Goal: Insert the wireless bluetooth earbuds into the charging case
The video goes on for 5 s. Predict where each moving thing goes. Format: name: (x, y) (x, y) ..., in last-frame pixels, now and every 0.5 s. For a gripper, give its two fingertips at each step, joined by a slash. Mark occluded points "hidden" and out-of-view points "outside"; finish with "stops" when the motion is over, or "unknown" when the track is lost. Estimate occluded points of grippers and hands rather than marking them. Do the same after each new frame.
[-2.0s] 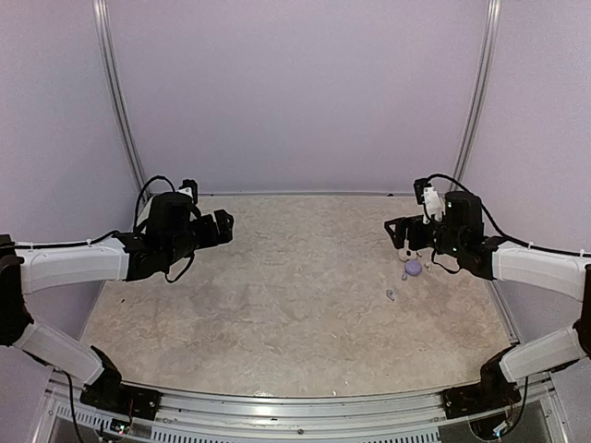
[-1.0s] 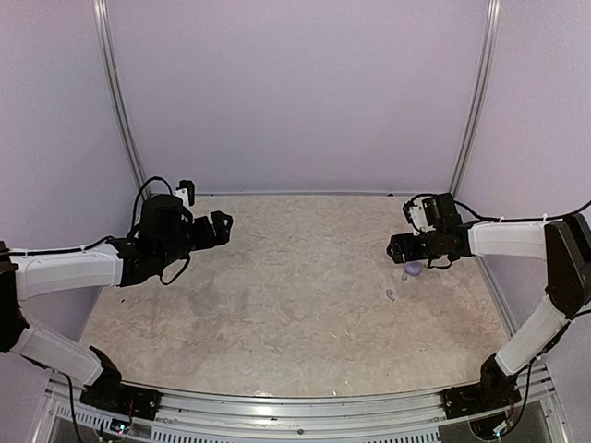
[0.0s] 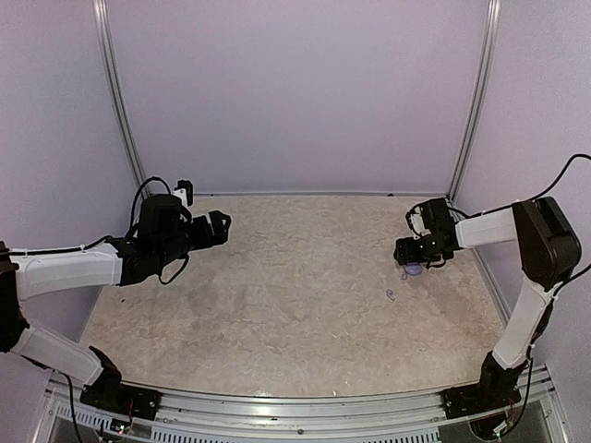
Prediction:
white charging case: hidden hidden hidden (323, 209) (311, 219) (304, 234) (304, 240) (305, 240) (307, 241) (299, 241) (296, 266)
robot's left gripper: (196, 226)/(228, 219) (194, 225)/(226, 219) (196, 229)/(226, 224) (237, 232)/(267, 254) (245, 221)/(269, 238) (268, 219)/(279, 222) (284, 236)/(292, 236) (291, 239)/(297, 239) (297, 240)/(304, 240) (295, 242)/(299, 243) (288, 260)/(291, 269)
robot's right gripper: (396, 256)/(419, 254) (396, 256)/(413, 255) (380, 247)/(395, 246) (327, 213)/(335, 211) (305, 231)/(312, 222) (301, 248)/(310, 227) (299, 255)/(309, 231) (300, 255)/(310, 231) (300, 255)/(310, 232) (296, 266)/(315, 224) (314, 264)/(320, 232)

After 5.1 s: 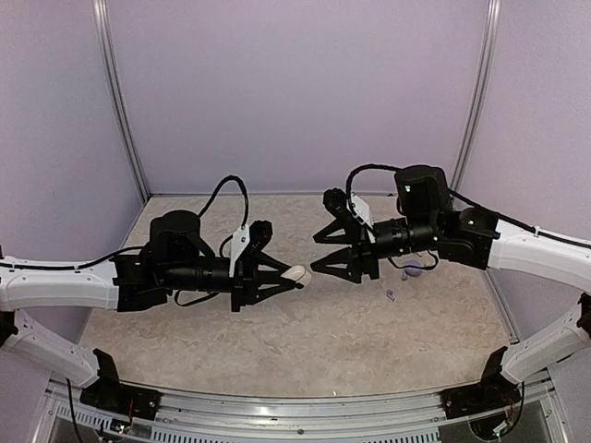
white charging case: (296, 276) (297, 287) (296, 289) (293, 260) (286, 238) (279, 238) stops
robot's left gripper: (292, 273)/(294, 284) (294, 285)/(296, 296) (294, 286)/(296, 297) (260, 249)/(271, 284) (271, 245)/(278, 272) (281, 243)/(286, 262) (282, 239)/(286, 254) (284, 240)/(287, 254) (281, 235)/(285, 251) (284, 239)/(289, 253) (285, 241)/(288, 253)
robot's right gripper: (313, 267)/(316, 240) (304, 296)/(303, 277) (303, 295)/(302, 286) (300, 268)/(301, 259) (294, 236)/(294, 226) (289, 240)/(288, 230) stops

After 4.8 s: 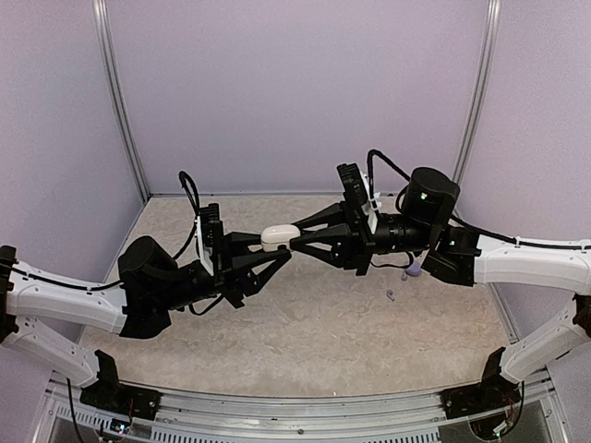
white charging case: (281, 237) (282, 244) (279, 270) (281, 274) (282, 274) (281, 273) (281, 272) (281, 272) (282, 273) (285, 274) (278, 272)
robot's left gripper: (285, 240)/(288, 252) (285, 244)/(289, 256) (282, 273)/(284, 285) (285, 278)/(287, 290) (284, 276)/(286, 287) (284, 275)/(286, 286) (283, 273)/(286, 287) (283, 273)/(286, 285) (284, 275)/(286, 286) stops
robot's right gripper: (291, 243)/(290, 233) (292, 253)/(289, 230) (297, 269)/(293, 235) (294, 276)/(290, 256) (291, 277)/(289, 265) (290, 276)/(287, 265) (289, 275)/(287, 265) (289, 274)/(287, 265) (289, 277)/(286, 257) (294, 258)/(293, 239) (299, 250)/(299, 230)

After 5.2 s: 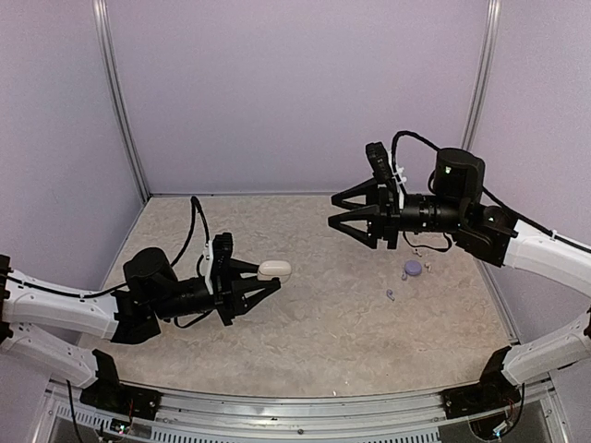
white charging case: (274, 271) (274, 273) (277, 275) (280, 276) (282, 274) (284, 275) (286, 276) (287, 278) (284, 271) (277, 267) (274, 268)
robot's left gripper: (275, 272)/(278, 283) (276, 274)/(278, 284) (281, 280)/(284, 291) (282, 278)/(285, 288) (284, 276)/(287, 287) (285, 276)/(287, 287) (287, 283)/(289, 294) (288, 284)/(290, 295) (283, 275)/(286, 285) (276, 274)/(279, 284) (275, 275)/(276, 285)
robot's right gripper: (330, 220)/(333, 201) (298, 269)/(298, 237) (288, 276)/(287, 245) (283, 283)/(282, 253) (285, 277)/(285, 250) (286, 274)/(286, 247) (288, 265)/(290, 239) (290, 275)/(287, 242) (334, 227)/(340, 209) (398, 219)/(411, 215) (401, 244)/(413, 240)

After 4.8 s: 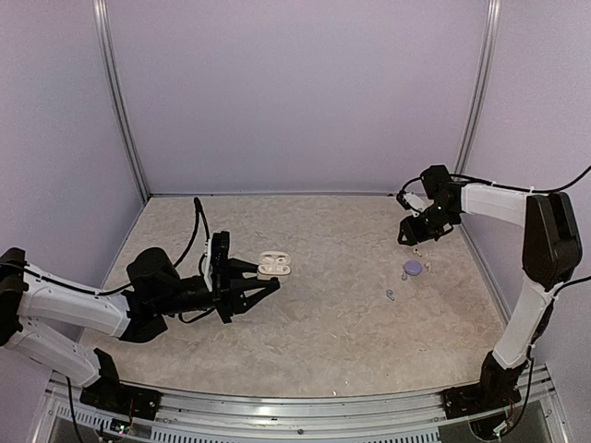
white charging case: (274, 267) (272, 270) (273, 271) (272, 270) (267, 270) (254, 267) (245, 264) stops
white earbud: (417, 252) (417, 252) (417, 252) (415, 251) (367, 239) hidden hidden hidden hidden hidden hidden
robot's left gripper: (276, 273)/(277, 283) (274, 277)/(276, 286) (275, 277)/(276, 287) (274, 276)/(275, 286) (268, 276)/(270, 285) (250, 269)/(251, 279) stops
robot's right gripper: (401, 241)/(413, 237) (407, 244)/(418, 241) (410, 252)/(420, 249) (411, 253)/(416, 252) (359, 236)/(363, 234) (319, 299)/(322, 295) (333, 341)/(335, 336) (337, 353)/(339, 347) (337, 361)/(341, 350) (337, 360)/(341, 351) (336, 355)/(338, 350)

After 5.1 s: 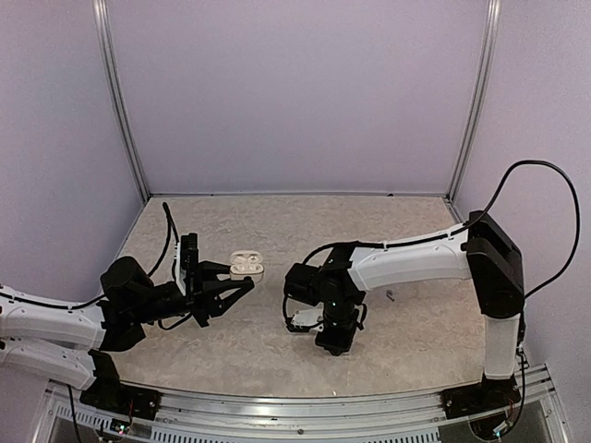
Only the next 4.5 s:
white charging case: (247, 266) (244, 259) (246, 258) (249, 258) (252, 259) (250, 257) (248, 254) stops
white earbud: hidden hidden (302, 236) (275, 240) (248, 244) (243, 243) (240, 241) (237, 242) stops
robot's left gripper: (249, 272)/(251, 282) (246, 265)/(248, 275) (247, 263)/(250, 273) (254, 263)/(256, 274) (256, 263)/(258, 274) (253, 257)/(256, 267) stops
robot's right gripper: (335, 354)/(337, 349) (321, 285)/(323, 281) (300, 242)/(302, 236) (272, 243)/(272, 236) (249, 249)/(250, 243) (244, 245)/(245, 239) (241, 246)/(243, 240) (237, 247)/(239, 242) stops

